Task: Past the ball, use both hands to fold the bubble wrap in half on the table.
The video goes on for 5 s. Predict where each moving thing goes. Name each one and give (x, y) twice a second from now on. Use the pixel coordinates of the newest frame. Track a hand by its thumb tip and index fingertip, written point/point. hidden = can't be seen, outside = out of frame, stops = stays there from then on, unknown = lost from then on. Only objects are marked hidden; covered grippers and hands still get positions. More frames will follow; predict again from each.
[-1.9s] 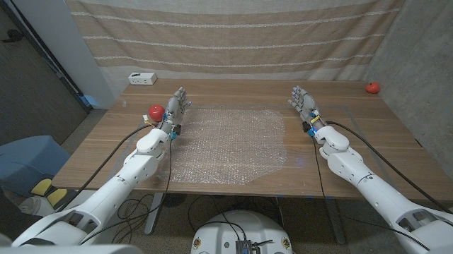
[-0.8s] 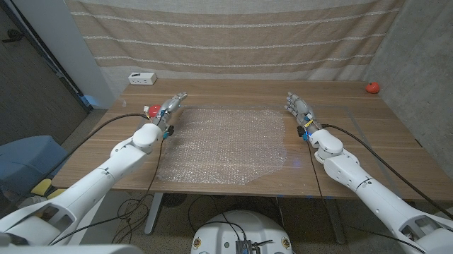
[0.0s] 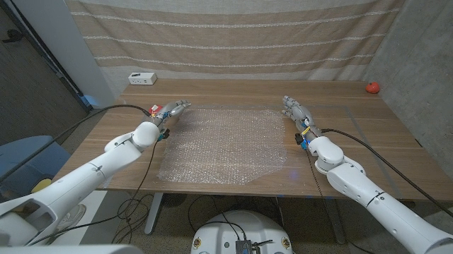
clear bubble wrap sheet: (226, 145) (226, 145) (226, 145) (226, 145) (226, 145) (226, 145) (226, 145) (226, 145) (226, 144) (220, 142) (213, 140)
left robot hand: (187, 106)/(190, 104) (190, 109)/(193, 108) (190, 110)/(194, 110) (192, 111)/(195, 111) (195, 111)/(197, 111) (197, 111)/(200, 110) (199, 110)/(201, 109) stops
right robot hand: (285, 103)/(285, 97) (285, 109)/(285, 104) (287, 117)/(288, 113) (291, 127)/(290, 122) (295, 136)/(291, 131) (297, 143)/(291, 138) (291, 148)/(289, 142) (285, 155)/(282, 147) (286, 150)/(284, 145) (275, 148)/(274, 141) (260, 145)/(260, 136)

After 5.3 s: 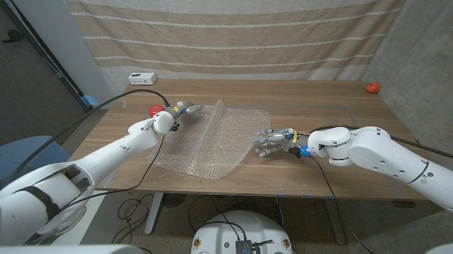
clear bubble wrap sheet: (212, 139) (213, 138) (216, 138) (224, 136) (223, 135) (217, 135) (211, 135) (206, 136) (201, 139) (199, 143) (199, 145)
right robot hand: (255, 142)/(257, 133) (258, 144)/(260, 139) (262, 135)/(263, 133) (270, 124)/(271, 121) (265, 117)/(264, 113) (250, 113)/(248, 109) (235, 109)/(232, 105) (221, 109)/(218, 104) (209, 111)/(204, 105) (201, 116)/(191, 107) (198, 121)/(188, 108)

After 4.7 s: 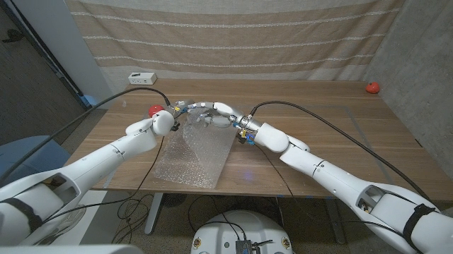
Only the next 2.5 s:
left robot hand: (197, 109)/(199, 107) (192, 101)/(193, 99) (184, 86)/(183, 80) (177, 75)/(175, 65) (177, 82)/(177, 71) (177, 87)/(179, 75)
right robot hand: (199, 119)/(187, 107) (197, 123)/(188, 109) (198, 119)/(191, 107) (201, 113)/(196, 102) (218, 99)/(215, 88) (231, 87)/(229, 77)

